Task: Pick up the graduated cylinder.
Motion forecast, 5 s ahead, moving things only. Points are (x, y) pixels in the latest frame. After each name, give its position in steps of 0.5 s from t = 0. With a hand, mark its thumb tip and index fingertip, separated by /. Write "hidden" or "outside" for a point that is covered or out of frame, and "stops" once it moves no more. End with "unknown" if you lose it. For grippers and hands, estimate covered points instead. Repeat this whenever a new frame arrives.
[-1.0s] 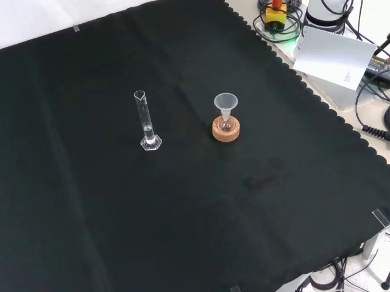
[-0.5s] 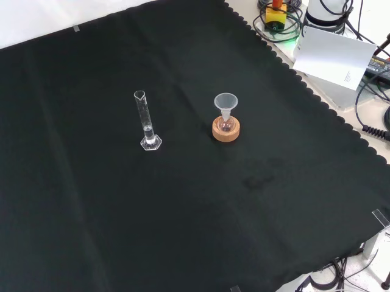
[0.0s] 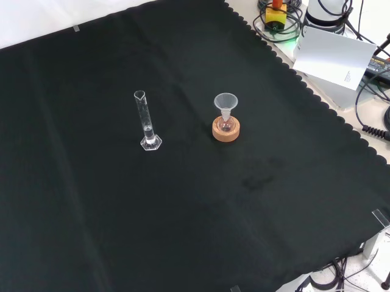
white five-fingered robot hand: outside outside outside outside (154, 49)/(115, 44) (161, 83)/(119, 79) (161, 95)/(120, 91) (160, 99)/(120, 98) (161, 103)/(120, 104) (163, 107)/(122, 109) (162, 112)/(124, 115)

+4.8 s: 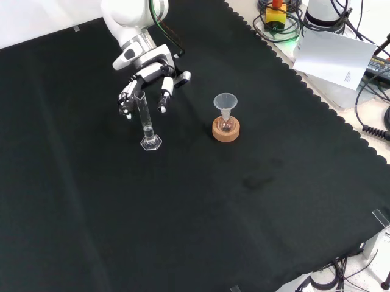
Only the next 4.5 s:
clear graduated cylinder: (146, 122) (146, 122) (146, 122) (146, 122) (146, 122) (146, 123) (146, 123) (148, 120) (147, 112) (144, 98)
white five-fingered robot hand: (163, 110)/(123, 113) (161, 115)/(124, 117) (160, 119)/(126, 123) (162, 123)/(128, 128) (159, 123)/(127, 128) (156, 123)/(126, 128) (152, 123)/(126, 127) (152, 123)/(134, 128) (151, 117)/(138, 121) (149, 104)/(135, 108)

